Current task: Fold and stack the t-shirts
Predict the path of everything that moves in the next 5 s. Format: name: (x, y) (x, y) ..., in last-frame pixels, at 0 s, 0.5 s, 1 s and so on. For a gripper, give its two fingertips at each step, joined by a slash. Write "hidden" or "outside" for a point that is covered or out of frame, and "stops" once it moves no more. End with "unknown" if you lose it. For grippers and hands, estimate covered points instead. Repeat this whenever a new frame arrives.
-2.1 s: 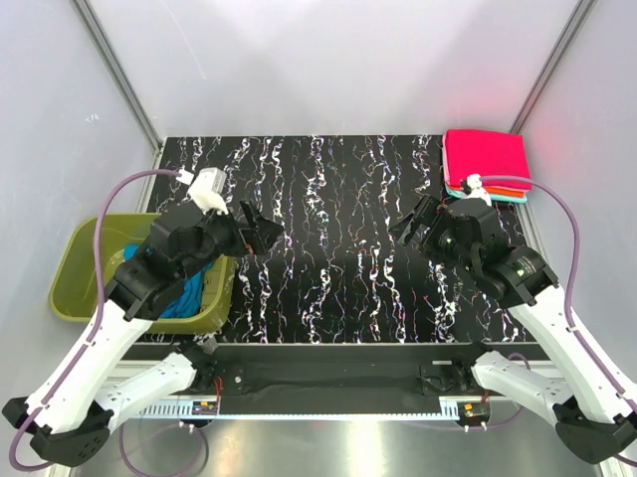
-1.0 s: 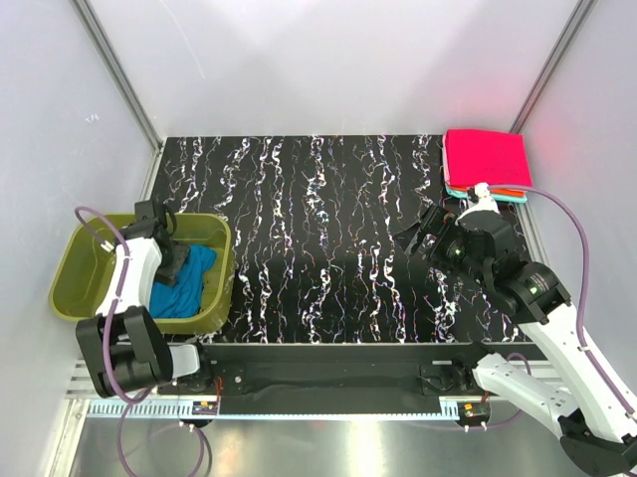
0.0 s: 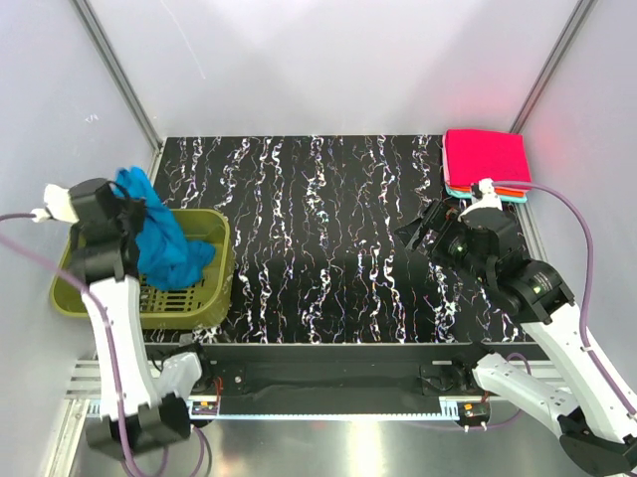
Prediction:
blue t-shirt: (159, 238) (199, 199) (273, 222) (347, 245) (347, 245) (358, 242) (373, 241) (356, 240) (356, 240) (358, 239) (371, 238)
robot's left gripper: (138, 201)/(138, 201) (229, 52)/(229, 52) (310, 155)/(312, 154) (294, 246)/(295, 245) (291, 238)/(292, 238) (296, 194)/(297, 194) (295, 214)/(296, 214) (283, 187)/(300, 180) (281, 226)/(299, 223) (285, 232)/(303, 230) (280, 229)/(298, 227)
robot's right gripper: (397, 231)/(426, 244) (400, 229)/(428, 243) (407, 234)/(435, 248) (407, 263)/(431, 282) (413, 260)/(424, 270) (462, 202)/(462, 202) (445, 217)/(445, 217) (438, 205)/(450, 215) (455, 241)/(465, 251) (452, 244)/(453, 245) (501, 205)/(501, 205)

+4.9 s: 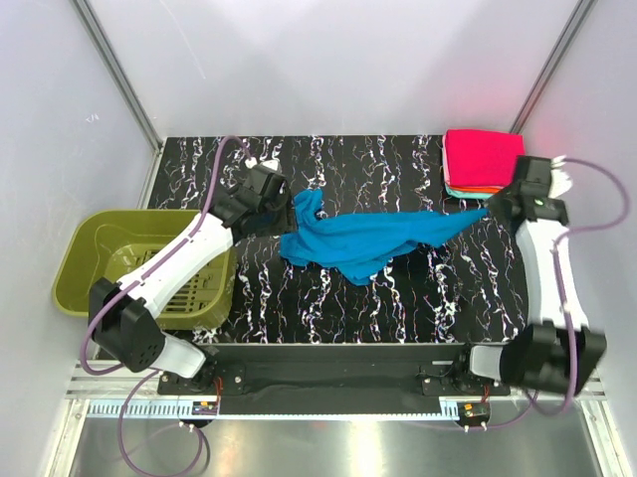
blue t-shirt: (366, 237) (390, 239) (390, 239) (390, 237) (394, 236) (396, 240) (388, 249) stops
robot's left gripper: (278, 229)/(297, 226) (300, 243)/(317, 243) (316, 264)/(324, 264) (282, 206)/(282, 206) (300, 227)/(300, 227) (318, 208)/(318, 208) (299, 253)/(313, 250) (316, 300)/(326, 294) (320, 308)/(330, 298) (311, 305)/(318, 299) (307, 300)/(318, 286)
robot's right gripper: (492, 210)/(492, 210) (512, 222)/(512, 222) (508, 223)/(508, 223) (532, 224)/(532, 224) (542, 224)/(542, 224) (548, 219)/(548, 219) (537, 219)/(537, 219) (518, 222)/(518, 222) stops

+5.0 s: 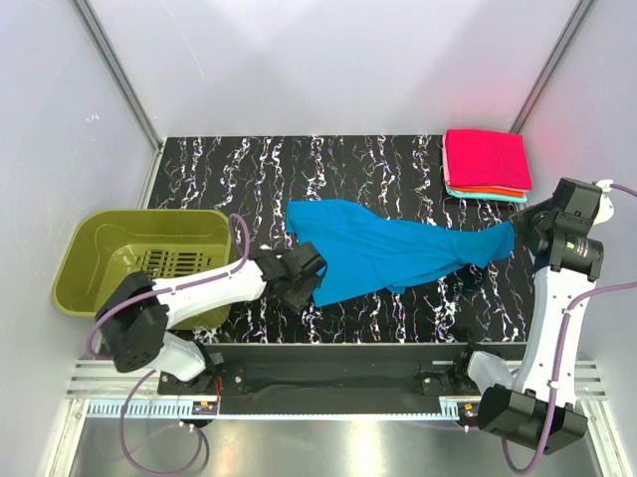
blue t-shirt: (388, 248) (388, 248) (388, 248) (389, 248) (399, 229) (401, 235) (393, 281) (371, 256) (350, 242) (348, 242) (348, 249)
robot's left gripper: (306, 301)/(316, 286) (315, 306)/(322, 294) (318, 307)/(321, 302) (313, 293)/(313, 293) (296, 189)/(296, 189) (221, 160)/(221, 160) (214, 163)/(214, 163) (247, 163)/(247, 163) (253, 164)/(253, 164) (249, 163)/(249, 163) (252, 185)/(252, 185)
robot's right gripper: (515, 220)/(515, 220) (515, 220)/(515, 220) (512, 221)/(512, 221) (512, 222)/(512, 222) (524, 170)/(524, 170) (588, 156)/(588, 156) (633, 195)/(633, 195) (494, 140)/(494, 140) (434, 145)/(434, 145) (442, 156)/(442, 156) (445, 193)/(445, 193)

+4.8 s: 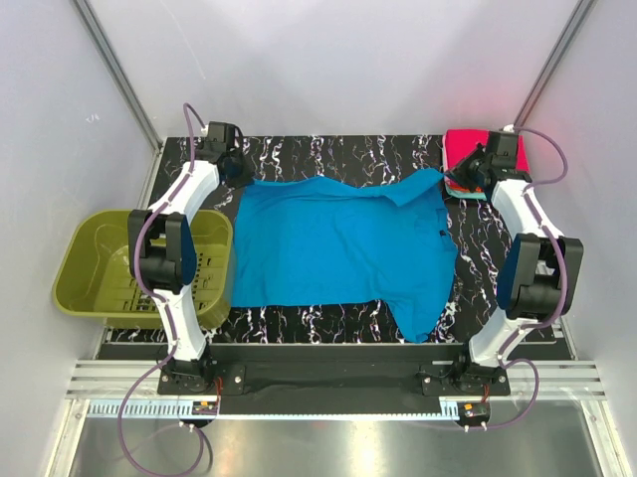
blue t-shirt: (348, 247) (348, 252) (348, 254) (348, 255) (348, 256) (348, 256) (348, 256) (348, 256) (349, 258) (349, 259) (358, 262)
robot's left gripper: (252, 181)/(252, 181) (247, 192)/(247, 192) (241, 193)/(241, 193) (242, 195)/(242, 195) (242, 196)/(242, 196) (233, 196)/(237, 195) (270, 188)/(276, 187) (293, 250)/(300, 250) (289, 274)/(296, 275) (290, 269)/(298, 269) (286, 273)/(294, 274)
robot's right gripper: (448, 174)/(448, 174) (448, 209)/(448, 209) (457, 213)/(457, 213) (450, 243)/(450, 243) (453, 242)/(453, 242) (453, 250)/(453, 250) (447, 241)/(455, 251) (449, 261)/(456, 268) (473, 274)/(473, 275) (445, 259)/(445, 259) (462, 267)/(462, 267)

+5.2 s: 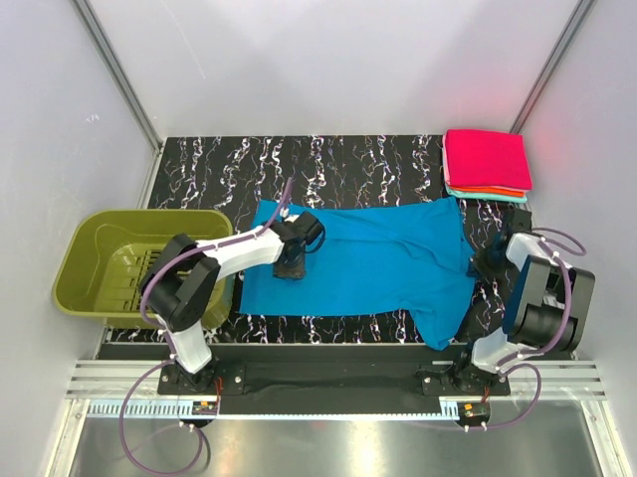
robot's left gripper: (285, 276)/(293, 277) (295, 248)/(309, 248) (292, 221)/(304, 220) (286, 222)/(298, 221) (285, 224)/(298, 223) (285, 225)/(297, 223) (284, 226)/(297, 224) (287, 217)/(300, 216) (275, 208)/(288, 207) (269, 222)/(281, 223) (305, 214)/(317, 214)
robot's right gripper: (470, 274)/(470, 274) (473, 244)/(478, 251) (460, 206)/(468, 211) (451, 199)/(461, 202) (451, 201)/(459, 203) (461, 201)/(461, 201) (464, 205)/(464, 205) (466, 203)/(468, 209) (456, 246)/(460, 254) (446, 263)/(451, 270) (428, 252)/(436, 256)

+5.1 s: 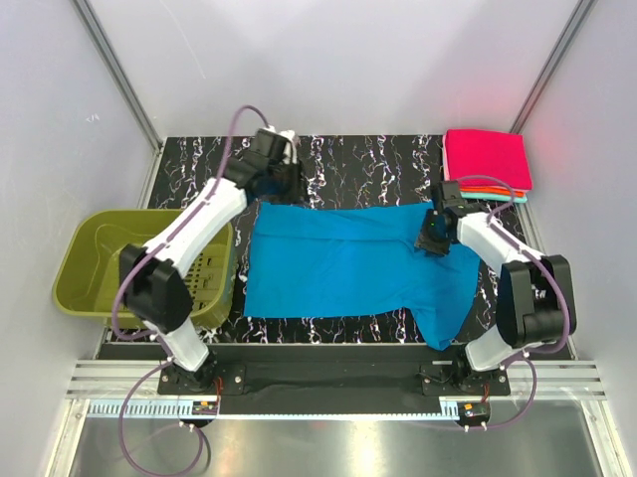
robot's left gripper: (296, 201)/(308, 200) (275, 211)/(287, 210) (273, 210)/(286, 209) (273, 210)/(286, 208) (273, 211)/(286, 209) (276, 210)/(289, 208) (284, 218)/(295, 217) (278, 225)/(289, 224) (277, 230)/(287, 228) (278, 229)/(289, 227) (274, 211)/(284, 210)
robot's right gripper: (418, 250)/(426, 254) (411, 254)/(419, 255) (415, 254)/(415, 254) (410, 256)/(410, 256) (404, 257)/(404, 257) (408, 250)/(415, 252) (453, 222)/(461, 228) (460, 225)/(466, 231) (469, 238)/(469, 238) (476, 235)/(477, 237) (456, 229)/(461, 234)

